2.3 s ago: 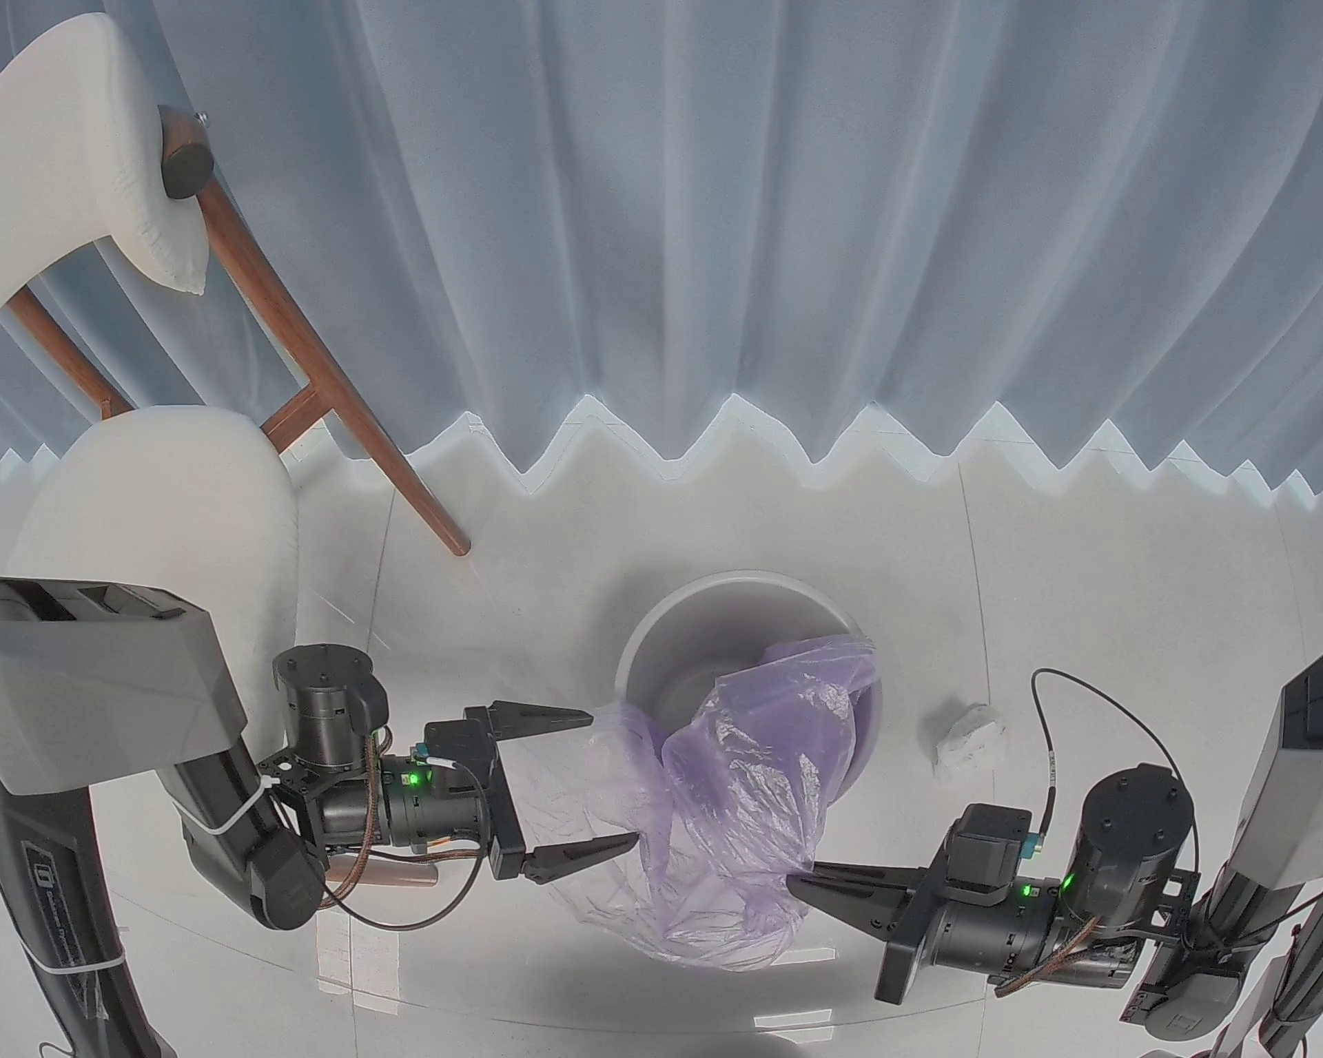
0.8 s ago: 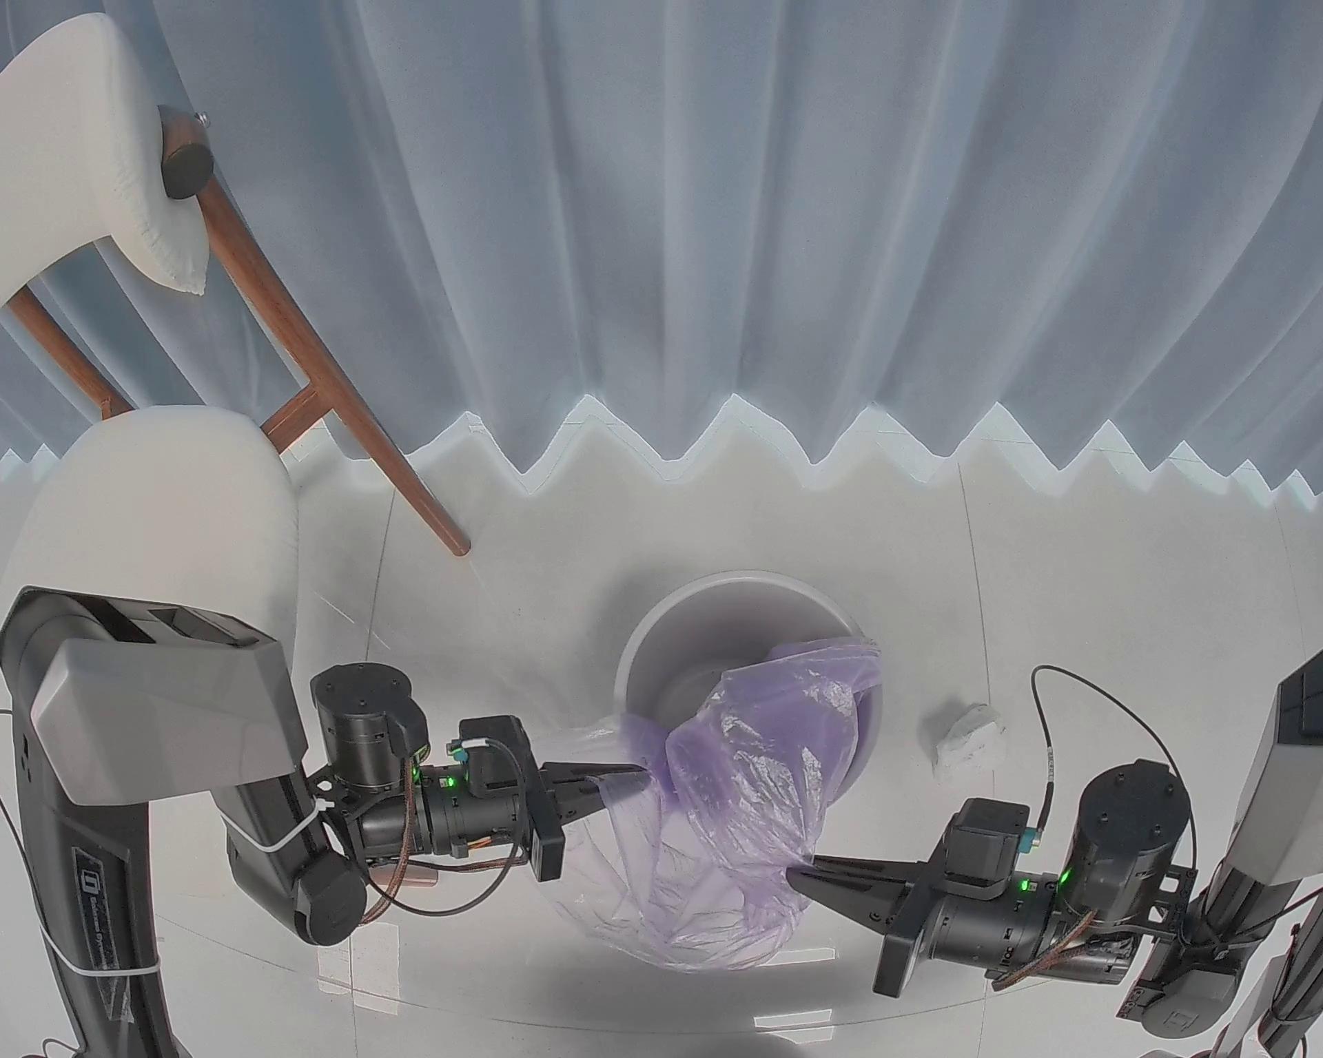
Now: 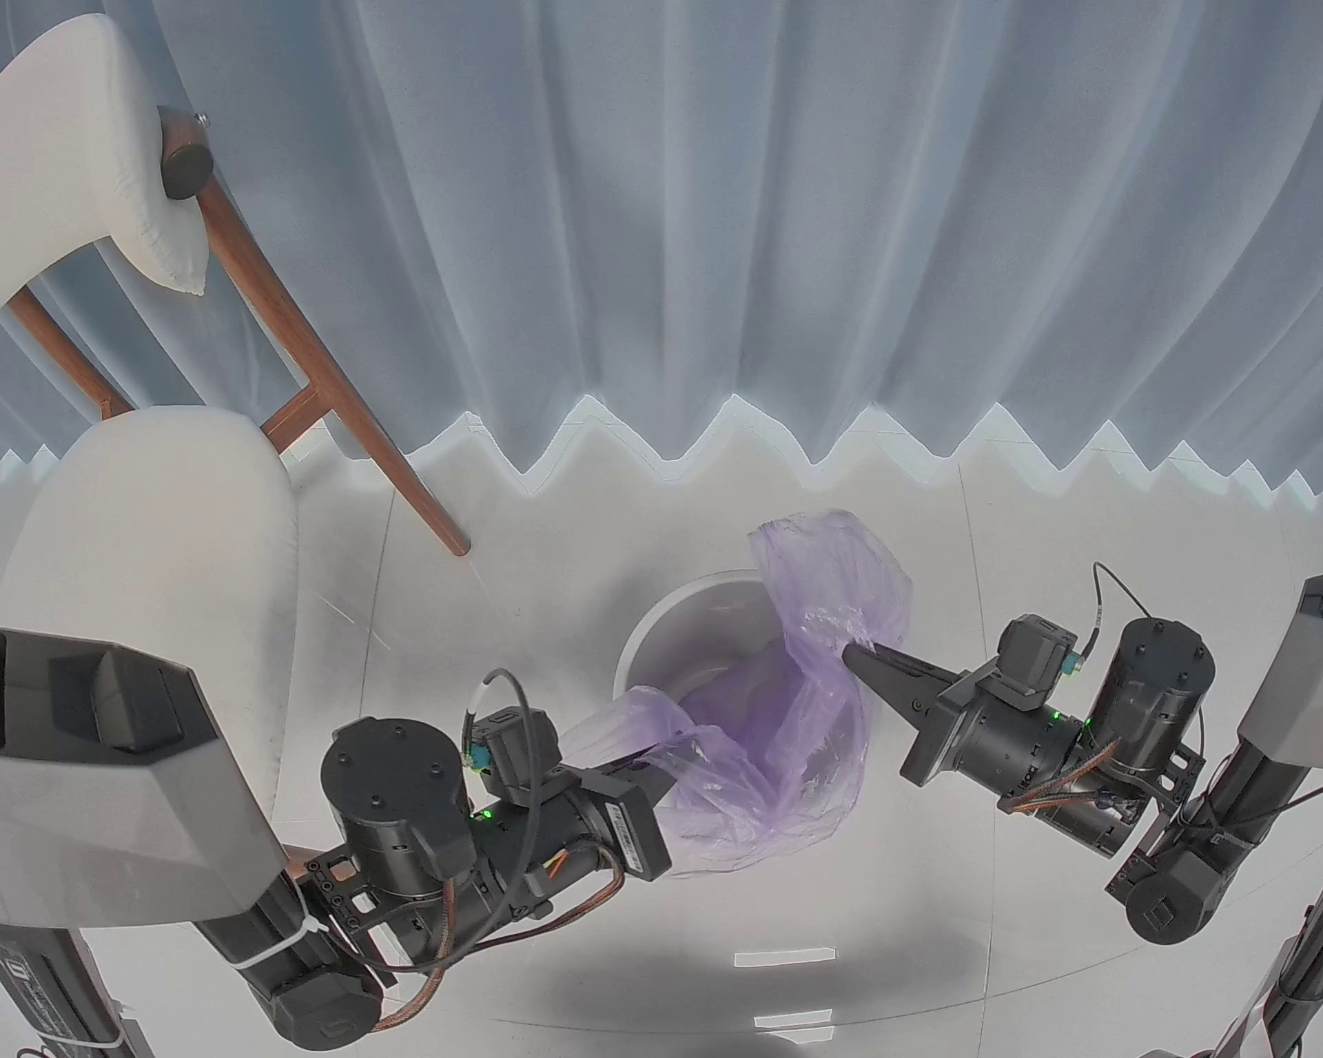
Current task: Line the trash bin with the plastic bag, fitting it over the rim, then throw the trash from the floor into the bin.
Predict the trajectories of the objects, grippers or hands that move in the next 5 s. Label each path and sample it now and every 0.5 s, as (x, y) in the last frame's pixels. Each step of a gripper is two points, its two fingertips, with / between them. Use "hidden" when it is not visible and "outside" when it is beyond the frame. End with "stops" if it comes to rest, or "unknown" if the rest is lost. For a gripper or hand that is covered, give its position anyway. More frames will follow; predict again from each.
purple plastic bag: (765, 719) (755, 707) (748, 682) (748, 672) (744, 651) (752, 657) (750, 647) (754, 650) (775, 703) (774, 736) (775, 740)
robot's left gripper: (688, 740)/(693, 741) (637, 753)/(643, 753) (542, 729)/(548, 729) (533, 722)/(539, 722) (478, 702)/(483, 701) (515, 635)/(520, 634) (521, 565)/(526, 564) (537, 580)/(542, 578) (570, 625)/(576, 624) (585, 656)/(591, 655) (585, 675)/(591, 674)
robot's right gripper: (852, 657)/(856, 655) (844, 657)/(848, 656) (871, 641)/(876, 640) (882, 620)/(887, 619) (923, 596)/(927, 596) (937, 595)/(941, 594) (943, 577)/(946, 577) (927, 573)/(987, 579) (966, 560)/(1022, 575) (978, 585)/(1043, 594) (953, 654)/(1004, 561)

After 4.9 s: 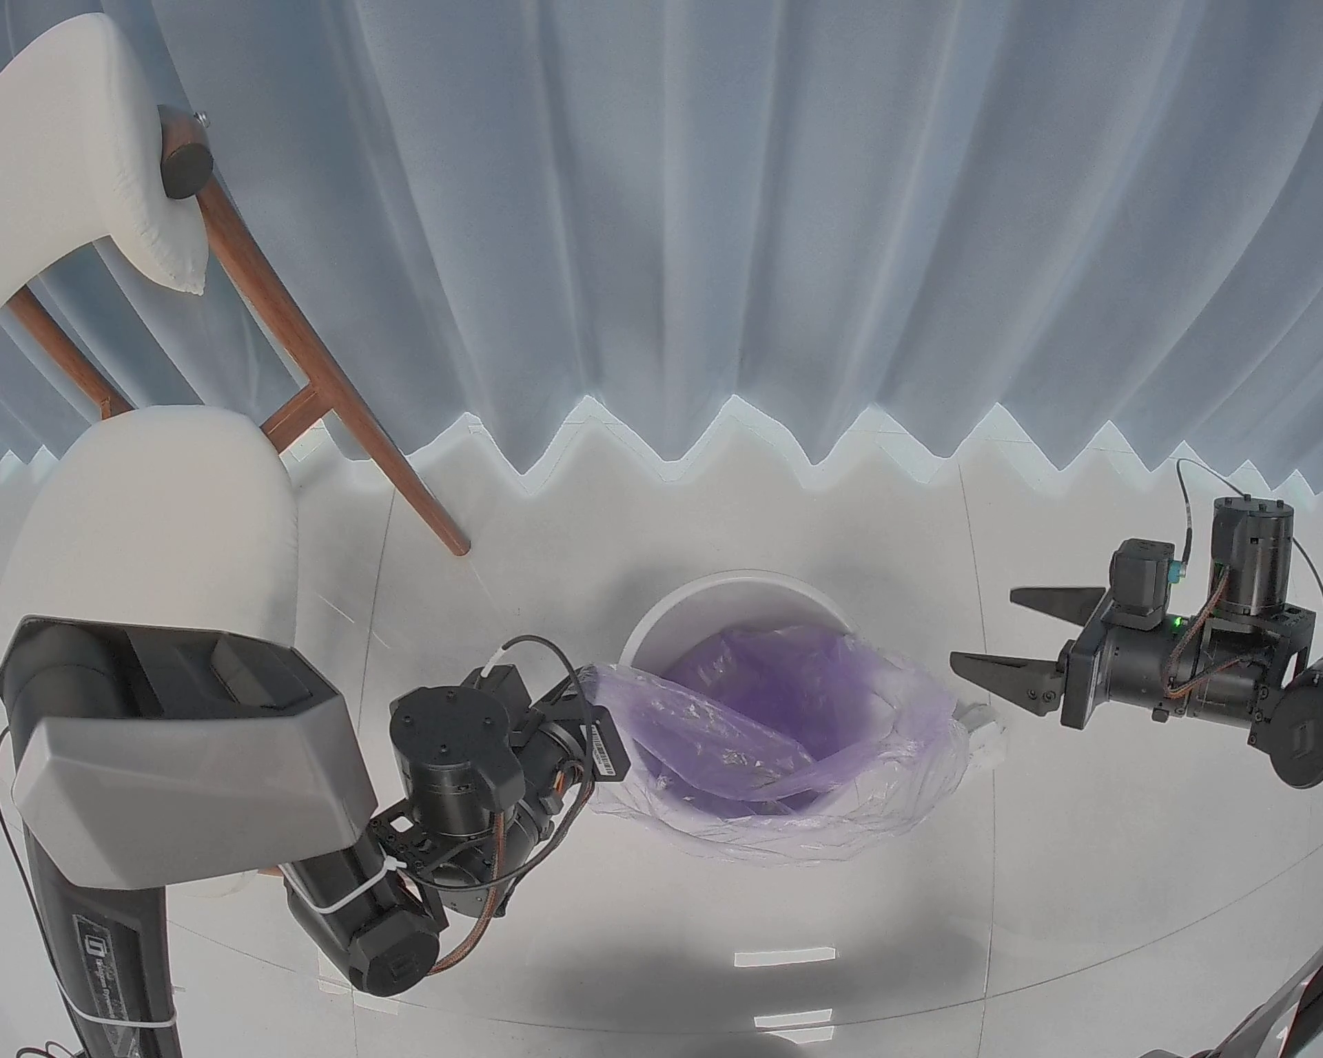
purple plastic bag: (775, 740) (774, 740) (772, 739) (769, 738) (765, 736) (763, 675) (757, 623) (740, 618) (742, 652) stops
robot's left gripper: (585, 671)/(591, 671) (585, 685)/(590, 685) (586, 698)/(591, 698) (590, 703)/(595, 703) (591, 704)/(597, 704) (587, 694)/(593, 694) (561, 615)/(566, 614) (546, 606)/(551, 604) (547, 689)/(552, 689) (556, 704)/(561, 703) (561, 705)/(566, 704)
robot's right gripper: (958, 664)/(1015, 602) (953, 761)/(991, 634) (924, 817)/(958, 699) (867, 790)/(901, 678) (886, 682)/(889, 674) (888, 566)/(892, 561) (894, 444)/(898, 442) (888, 476)/(892, 474) (902, 525)/(921, 517) (930, 512)/(991, 522) (880, 574)/(947, 587)

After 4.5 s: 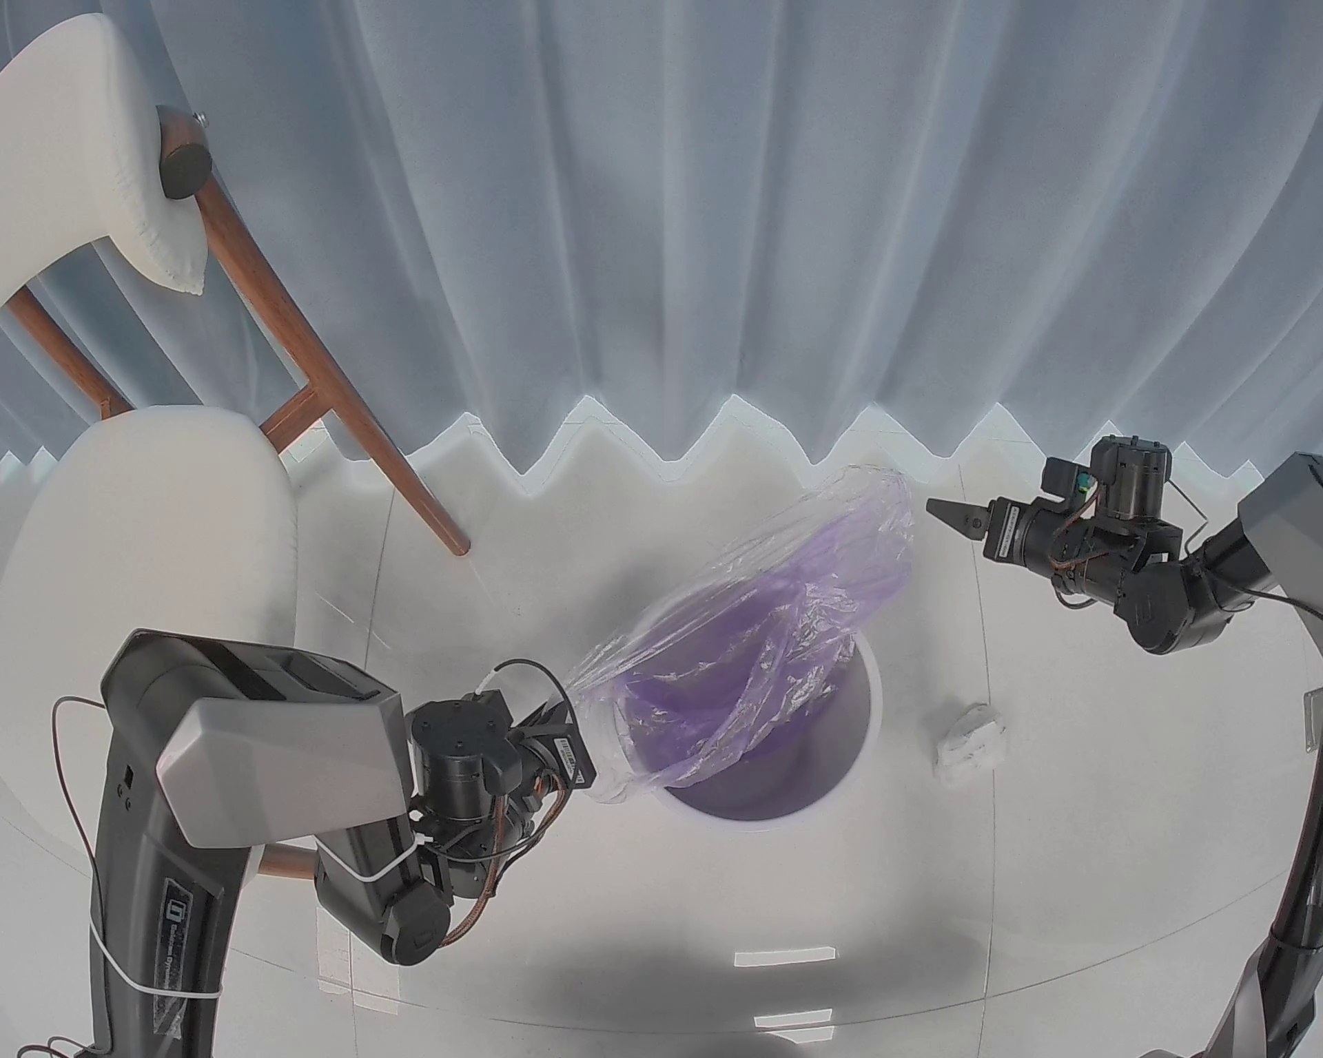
purple plastic bag: (744, 649) (744, 652) (753, 662) (767, 677) (781, 692) (780, 739) (775, 735) (776, 725) stops
robot's left gripper: (556, 704)/(561, 703) (561, 705)/(566, 704) (563, 706)/(568, 705) (551, 712)/(557, 712) (545, 785)/(550, 786) (547, 840)/(552, 841) (537, 802)/(542, 803) (544, 785)/(549, 785) (549, 765)/(554, 765) (549, 759)/(554, 759) (543, 769)/(555, 770)
robot's right gripper: (930, 512)/(991, 522) (880, 574)/(947, 587) (859, 589)/(899, 599) (903, 602)/(907, 603) (968, 682)/(972, 682) (952, 752)/(956, 752) (949, 705)/(953, 705) (935, 741)/(999, 707) (940, 776)/(987, 693) (890, 702)/(943, 607) (887, 736)/(937, 631)

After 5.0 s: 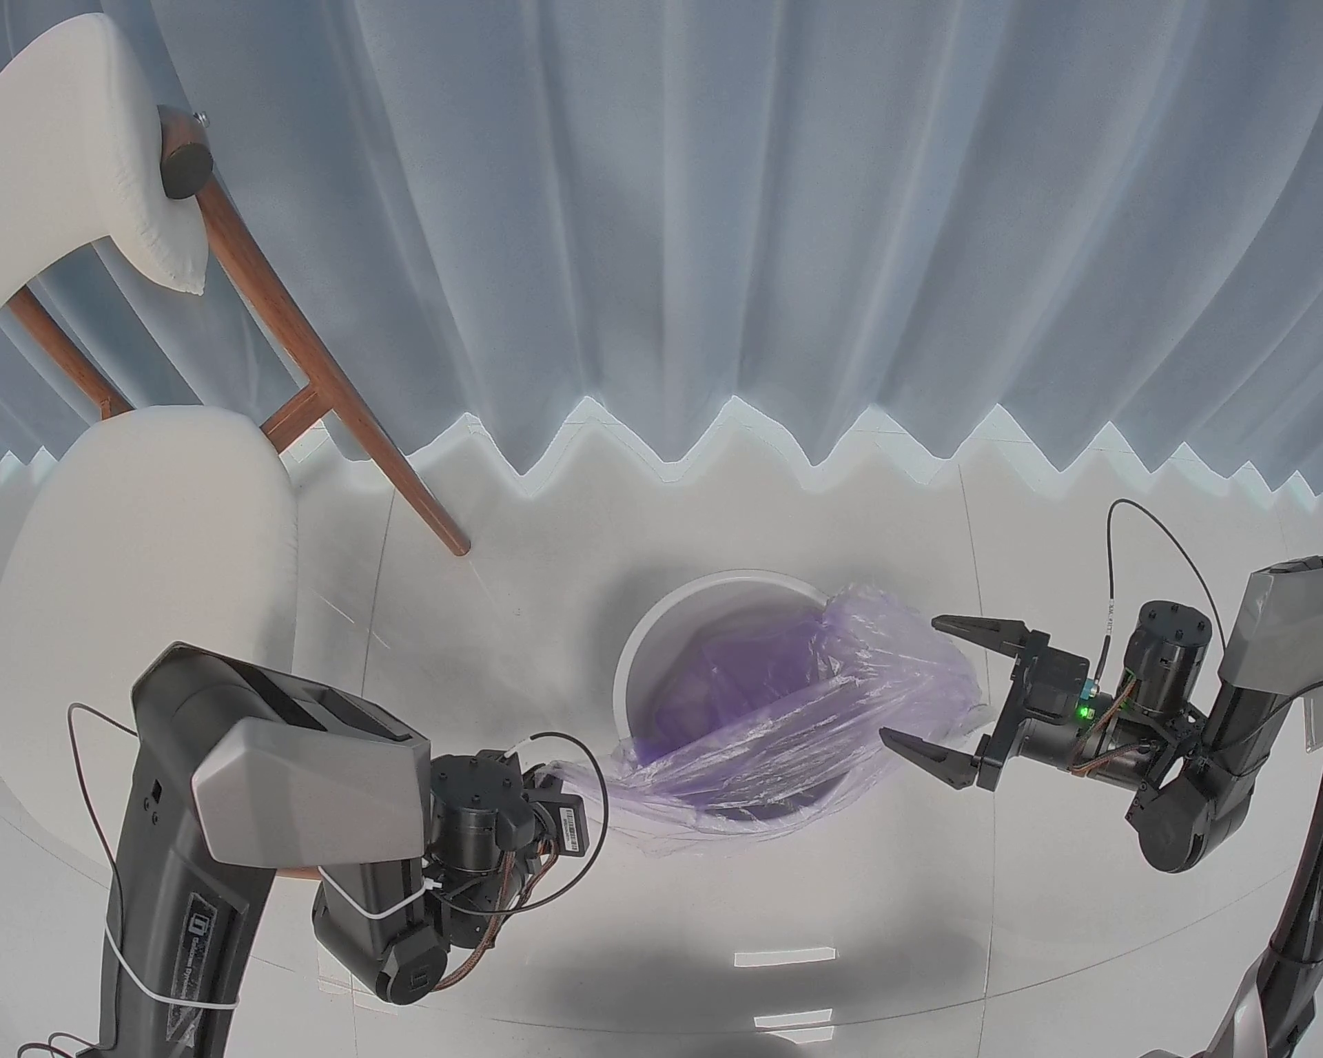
robot's left gripper: (543, 769)/(555, 770) (479, 789)/(583, 805) (511, 792)/(620, 818) (528, 793)/(636, 818) (536, 792)/(643, 818) (546, 769)/(655, 795) (617, 731)/(702, 813) (645, 693)/(728, 772) (673, 727)/(752, 808) (699, 741)/(722, 763) (649, 668)/(653, 670)
robot's right gripper: (887, 736)/(937, 631) (889, 746)/(938, 641) (892, 745)/(940, 648) (906, 739)/(954, 647) (905, 732)/(953, 641) (922, 657)/(926, 651) (927, 640)/(930, 635) (916, 642)/(919, 636) (911, 643)/(915, 637) (912, 636)/(915, 630) (902, 573)/(905, 569)

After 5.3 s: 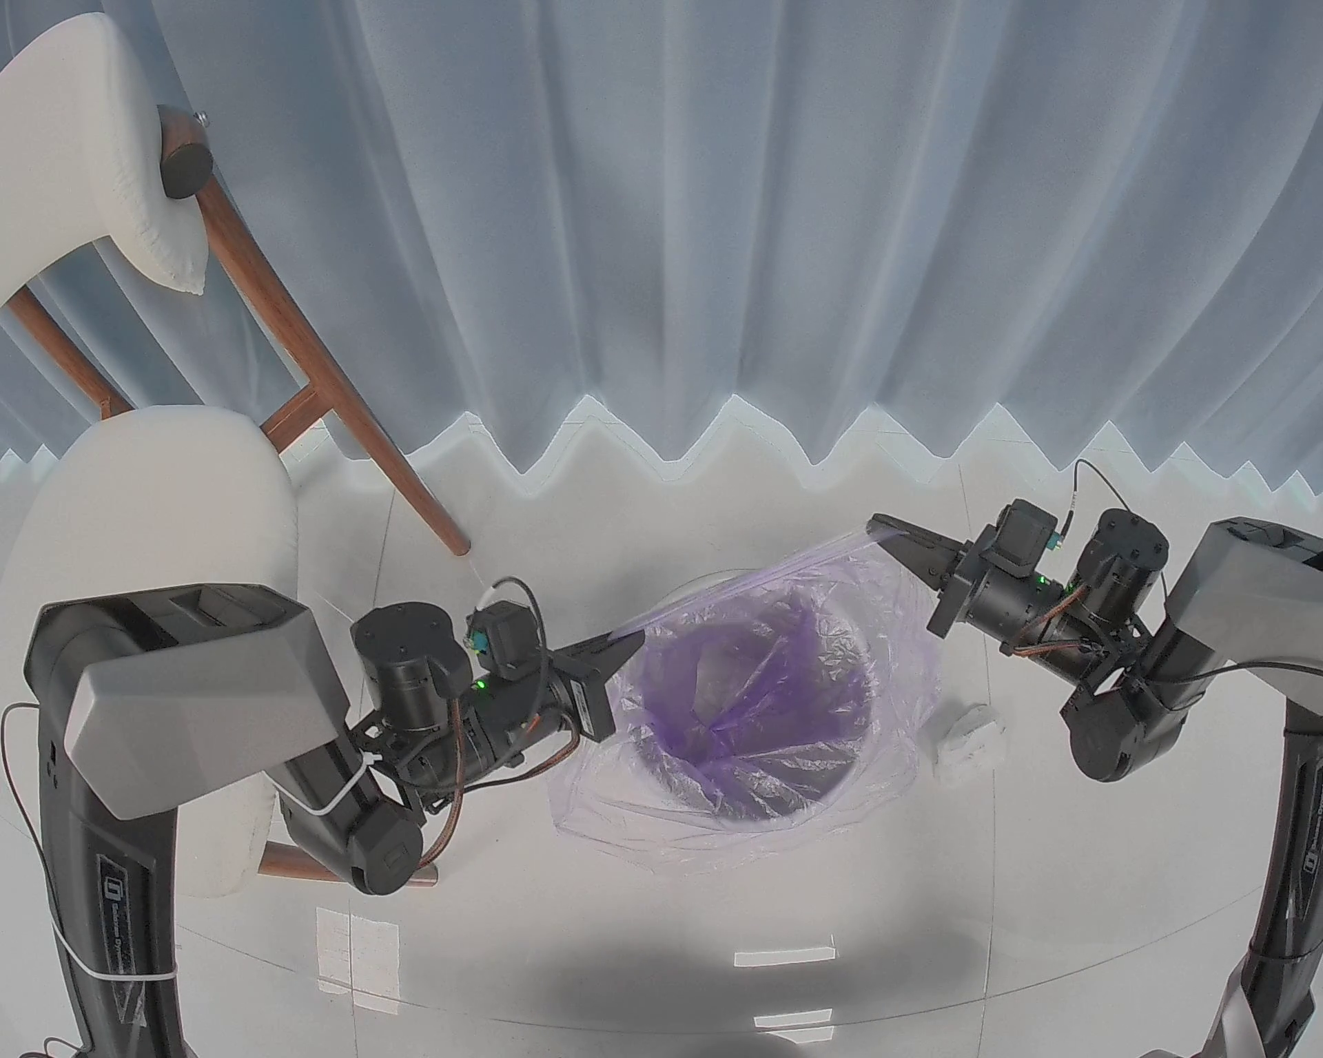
purple plastic bag: (750, 703) (742, 682) (740, 688) (738, 686) (735, 684) (734, 684) (734, 684) (734, 684) (734, 684) (666, 687) (608, 696)
crumpled white paper: (967, 740) (967, 740) (967, 740) (967, 740) (967, 740) (967, 740) (967, 740) (967, 740) (967, 743) (928, 754) (886, 766)
wooden chair with white cushions: (169, 496) (169, 496) (169, 496) (169, 496) (169, 496) (165, 499) (150, 510) (158, 507) (157, 508) (119, 522) (92, 534)
robot's left gripper: (627, 630)/(631, 632) (592, 568)/(595, 568) (579, 582)/(582, 582) (581, 585)/(584, 585) (574, 613)/(599, 614) (527, 637)/(598, 639) (488, 615)/(568, 619) (417, 280)/(475, 228) (279, 93)/outside (162, 68)/outside (126, 91)/outside
robot's right gripper: (880, 526)/(883, 524) (849, 502)/(851, 501) (839, 523)/(841, 522) (842, 514)/(845, 513) (840, 510)/(880, 501) (868, 527)/(918, 517) (934, 532)/(981, 535) (970, 631)/(1027, 622) (957, 674)/(1022, 674) (950, 697)/(1017, 691) (929, 728)/(997, 712)

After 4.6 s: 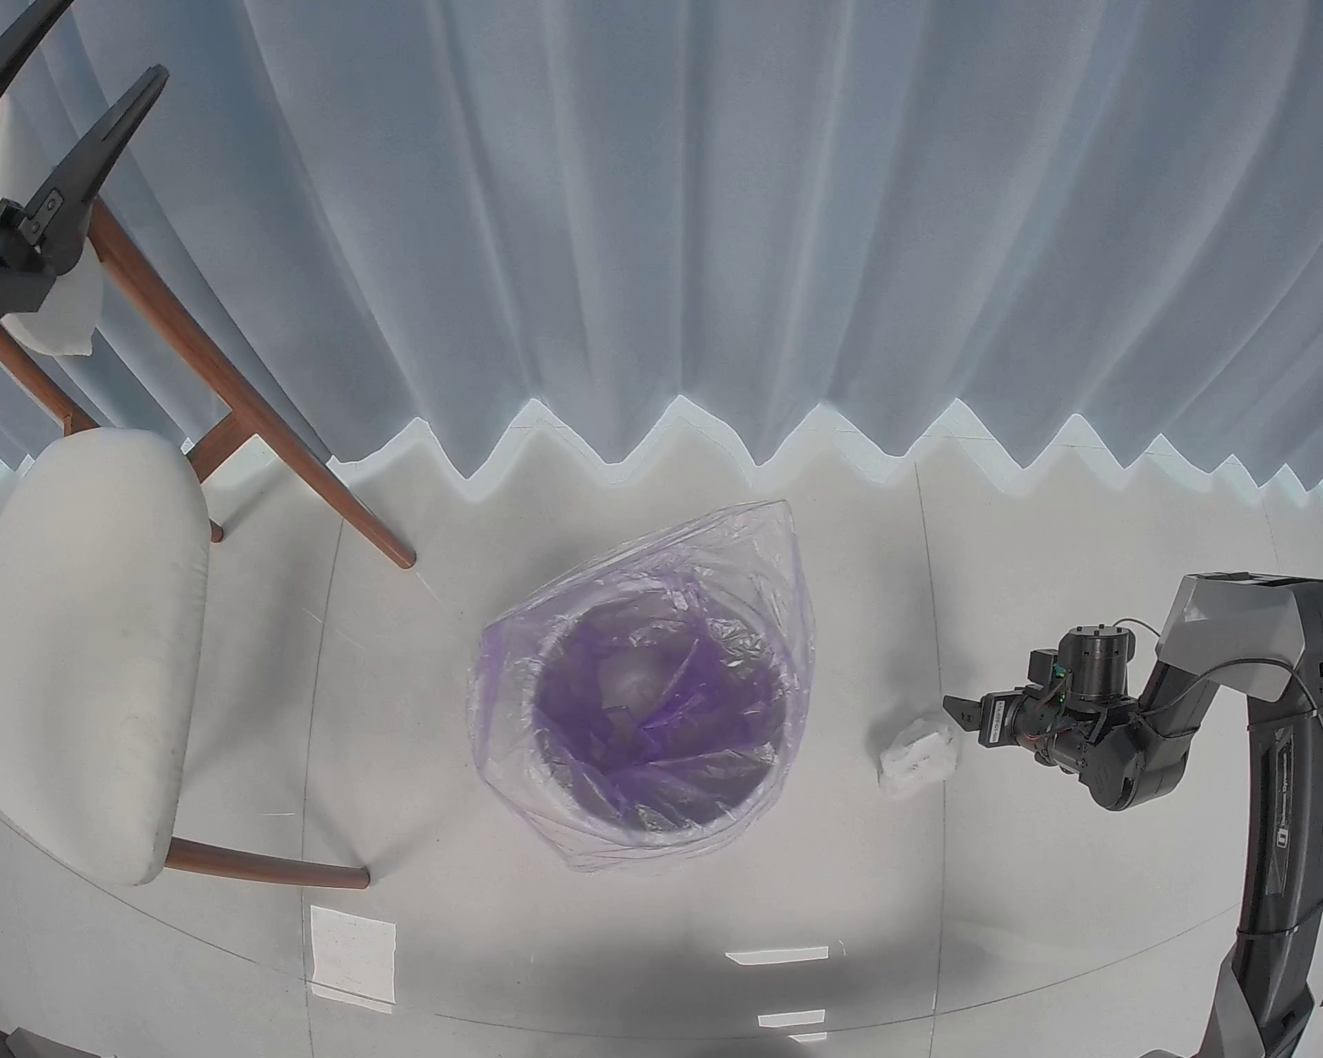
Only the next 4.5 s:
purple plastic bag: (649, 688) (597, 698) (566, 705) (566, 705) (566, 705) (568, 674) (571, 608) stops
crumpled white paper: (918, 756) (878, 768) (854, 775) (854, 775) (854, 775) (852, 754) (852, 701) (852, 698) (853, 690) (859, 617)
wooden chair with white cushions: (110, 525) (88, 537) (74, 543) (74, 543) (74, 543) (79, 519) (89, 461) stops
robot's left gripper: (146, 66)/outside (125, 94)/outside (126, 98)/(68, 1) (137, 111)/(84, 12) (143, 99)/outside (140, 99)/outside (138, 101)/outside stops
robot's right gripper: (950, 703)/(1017, 697) (914, 738)/(982, 719) (875, 754)/(934, 712) (884, 753)/(948, 719) (880, 745)/(944, 713) (849, 728)/(915, 704) (827, 723)/(893, 693) (818, 691)/(878, 660) (847, 686)/(856, 682) (860, 610)/(869, 607)

